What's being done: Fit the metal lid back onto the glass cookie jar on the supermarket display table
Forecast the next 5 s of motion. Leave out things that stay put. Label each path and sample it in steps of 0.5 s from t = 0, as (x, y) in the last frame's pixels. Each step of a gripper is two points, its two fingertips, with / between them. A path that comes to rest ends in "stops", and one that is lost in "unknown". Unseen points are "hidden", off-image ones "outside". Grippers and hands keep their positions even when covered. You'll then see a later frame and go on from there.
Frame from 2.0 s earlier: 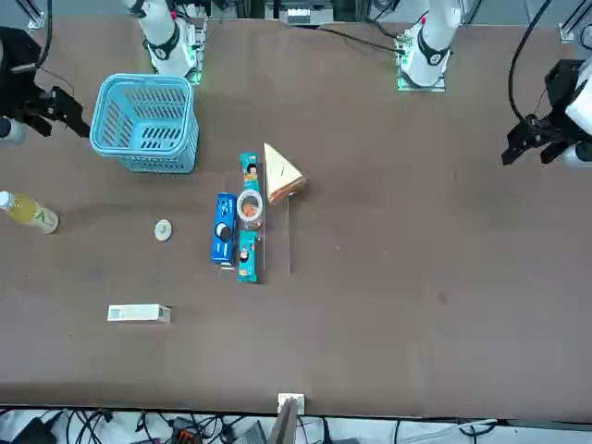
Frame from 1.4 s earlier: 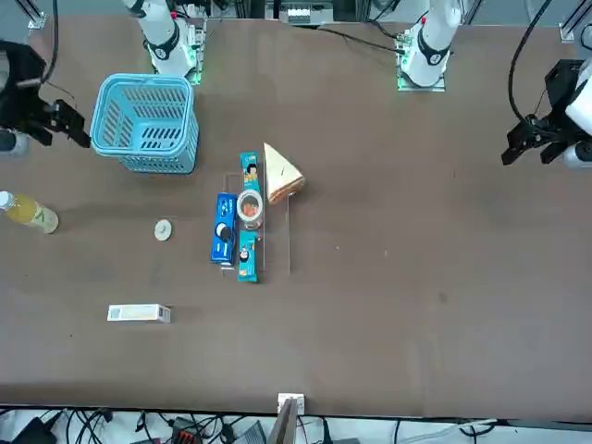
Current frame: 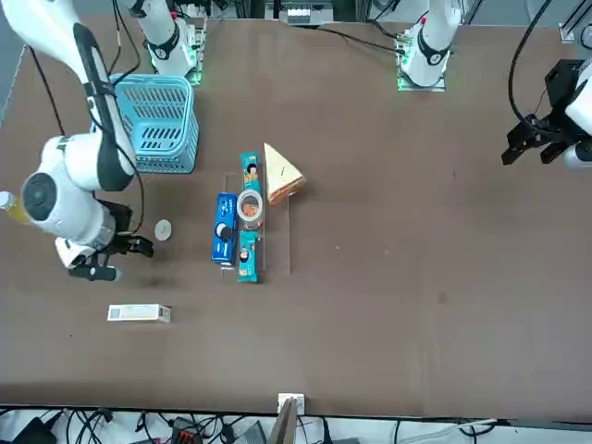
round metal lid: (163, 230) (163, 230) (163, 230) (163, 230) (163, 230) (163, 231) (162, 231) (160, 232) (153, 234) (195, 216) (236, 200)
left gripper: (152, 253)/(121, 253) (164, 249)/(136, 247) (169, 240)/(143, 238) (171, 236)/(146, 234) (173, 233)/(149, 231) (171, 232)/(152, 230) (168, 232)/(155, 230) (164, 232)/(155, 231) (156, 234)/(148, 233) (200, 218)/(191, 216) (240, 202)/(232, 198)

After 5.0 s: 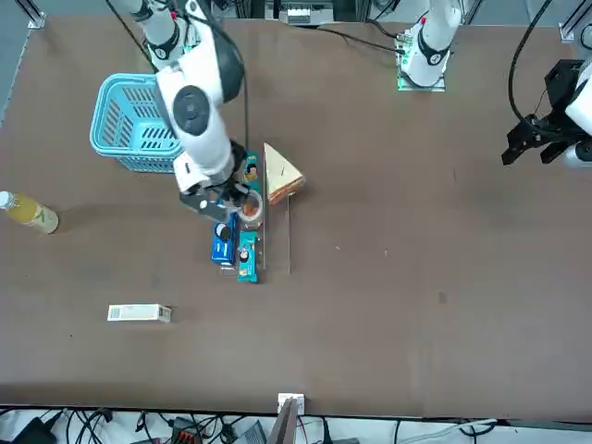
round metal lid: (236, 200) (251, 200) stops
left gripper: (240, 202)/(232, 198) (255, 202)/(247, 198) (256, 204)/(249, 200) (256, 205)/(248, 201) (255, 205)/(248, 202) (255, 205)/(248, 202) (254, 206)/(247, 203) (254, 206)/(247, 203) (257, 207)/(246, 202) (265, 210)/(243, 201) (255, 205)/(228, 194)

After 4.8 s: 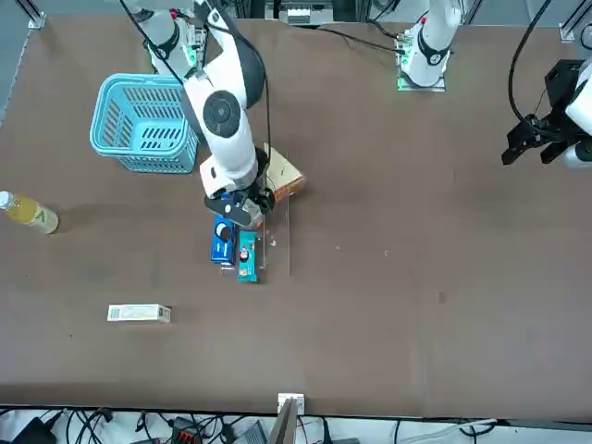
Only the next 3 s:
left gripper: (267, 212)/(242, 201) (243, 198)/(213, 188) (198, 187)/(163, 177) (134, 169)/(95, 163) (97, 140)/(57, 139) (93, 127)/(53, 127) (96, 130)/(56, 131)

